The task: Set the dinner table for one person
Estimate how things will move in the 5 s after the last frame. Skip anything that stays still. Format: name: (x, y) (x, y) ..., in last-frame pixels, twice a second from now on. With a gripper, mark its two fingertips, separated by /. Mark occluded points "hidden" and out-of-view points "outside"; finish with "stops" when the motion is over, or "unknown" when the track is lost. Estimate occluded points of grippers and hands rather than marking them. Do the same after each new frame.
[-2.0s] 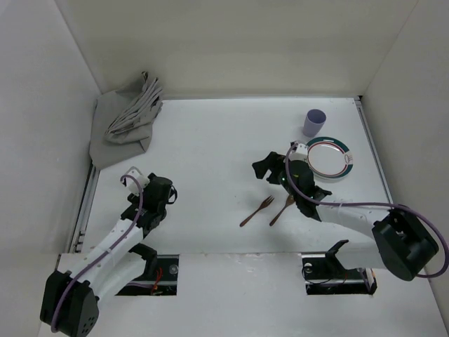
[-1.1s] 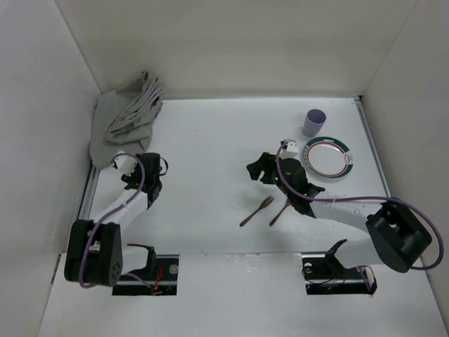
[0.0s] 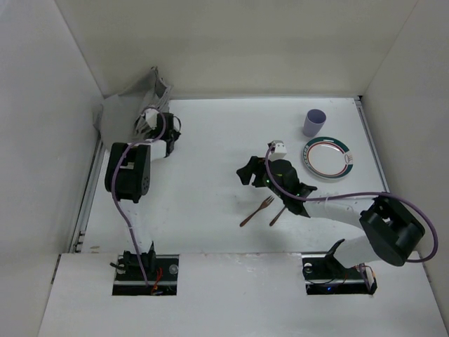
grey cloth placemat: (131, 113) (186, 135) (187, 137) (187, 137) (187, 137) (187, 137) (187, 137) (185, 138) (189, 142) (199, 146) (199, 146)
robot's left gripper: (172, 136)/(175, 134) (209, 162)/(217, 159) (171, 171)/(181, 162) (142, 190)/(148, 177) (155, 195)/(163, 181) (167, 183)/(169, 181) (163, 183)/(165, 181) (164, 186)/(166, 183) (153, 186)/(154, 184) (149, 187)/(151, 182) (144, 198)/(151, 185)
robot's right gripper: (237, 171)/(252, 170) (242, 166)/(256, 167) (231, 164)/(239, 163) (182, 153)/(200, 150) (190, 153)/(192, 152) (228, 145)/(231, 145) (211, 151)/(229, 150) (196, 148)/(199, 148) (252, 143)/(253, 144) (262, 160)/(281, 164) (253, 165)/(265, 168)

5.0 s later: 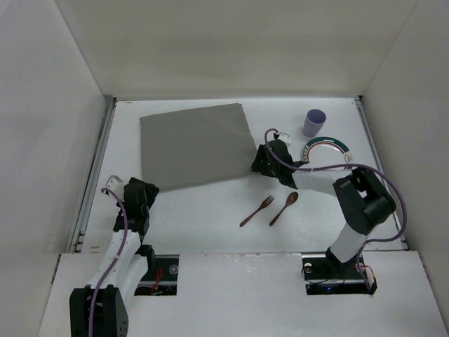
grey cloth placemat: (199, 146) (207, 148) (222, 150) (228, 152) (230, 153) (229, 154) (226, 158) stops
white plate with green rim: (328, 157) (328, 157) (328, 157) (328, 157) (328, 157) (328, 157) (328, 157) (328, 157) (328, 157) (329, 157) (318, 152)
robot's left gripper: (144, 198)/(151, 185) (152, 193)/(155, 188) (162, 186)/(164, 184) (163, 194)/(165, 192) (169, 195)/(177, 187) (173, 190)/(174, 188) (163, 202)/(170, 195) (187, 182)/(194, 178) (197, 178)/(204, 176) (194, 178)/(202, 176) (180, 175)/(190, 170)
robot's right gripper: (253, 165)/(265, 168) (269, 164)/(269, 164) (280, 178)/(280, 178) (286, 182)/(286, 182) (288, 184)/(288, 184) (287, 184)/(288, 184) (285, 182)/(295, 187) (322, 164)/(322, 164) (348, 170)/(353, 181) (337, 175)/(340, 181) (355, 164)/(355, 164)

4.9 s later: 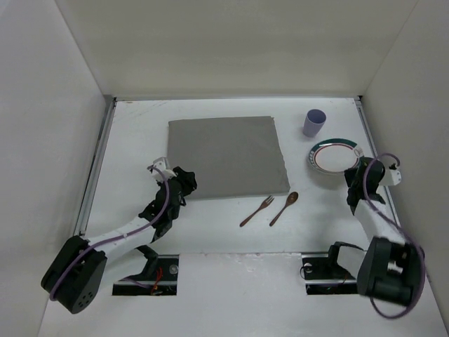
white plate with green rim: (335, 156) (262, 139) (219, 153) (217, 161) stops
purple cup: (314, 123) (314, 123) (314, 123) (314, 123) (314, 123) (314, 124) (314, 124) (281, 117) (260, 123) stops
robot's left gripper: (184, 176)/(192, 172) (168, 174)/(177, 168) (162, 175)/(171, 168) (162, 177)/(172, 170) (172, 177)/(176, 175) (174, 178)/(181, 175) (174, 178)/(181, 175) (175, 179)/(184, 175) (175, 179)/(184, 175) (175, 179)/(184, 175) (186, 177)/(193, 175)
robot's right gripper: (350, 169)/(350, 169) (291, 143)/(291, 143) (238, 153)/(238, 153) (237, 158)/(242, 161) (294, 123)/(295, 124) (324, 119)/(335, 126) (326, 125)/(327, 125) (302, 97)/(302, 98) (270, 121)/(271, 121) (263, 120)/(273, 120) (267, 105)/(285, 107)

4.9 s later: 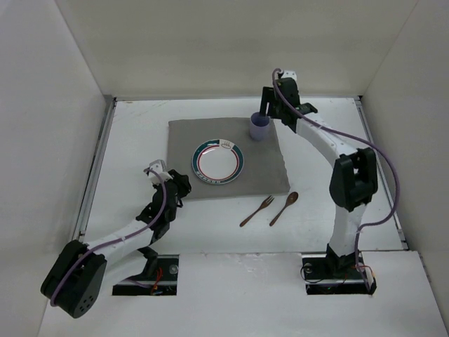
wooden fork: (257, 211) (257, 211) hidden hidden (227, 185) hidden hidden hidden hidden hidden (184, 167)
robot's left gripper: (179, 178)/(186, 175) (239, 191)/(249, 196) (251, 206)/(259, 215) (250, 213)/(256, 220) (242, 210)/(245, 213) (187, 164)/(191, 164) (182, 171)/(185, 171) (183, 171)/(186, 171) (181, 170)/(188, 170) (194, 163)/(202, 163) (192, 169)/(202, 168)
robot's right gripper: (264, 110)/(281, 111) (295, 137)/(297, 138) (296, 154)/(299, 156) (295, 153)/(298, 155) (296, 153)/(300, 155) (287, 157)/(290, 159) (284, 158)/(288, 160) (283, 158)/(287, 160) (284, 157)/(288, 159) (285, 172)/(290, 174) (280, 207)/(289, 209)

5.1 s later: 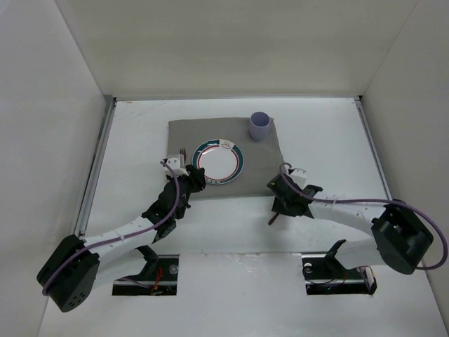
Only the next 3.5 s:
wooden spoon: (283, 208) (283, 213) (267, 185) (249, 156) stops
robot's left gripper: (193, 169)/(203, 168) (192, 167)/(202, 166) (191, 167)/(201, 165) (190, 170)/(201, 168) (190, 170)/(201, 169) (187, 170)/(199, 167) (162, 172)/(186, 162) (132, 195)/(151, 175)
robot's right gripper: (276, 208)/(283, 210) (282, 213)/(283, 213) (260, 165)/(261, 165) (249, 158)/(250, 158) (251, 159)/(252, 159) (248, 158)/(260, 157) (293, 155)/(294, 155) (298, 159)/(309, 168)

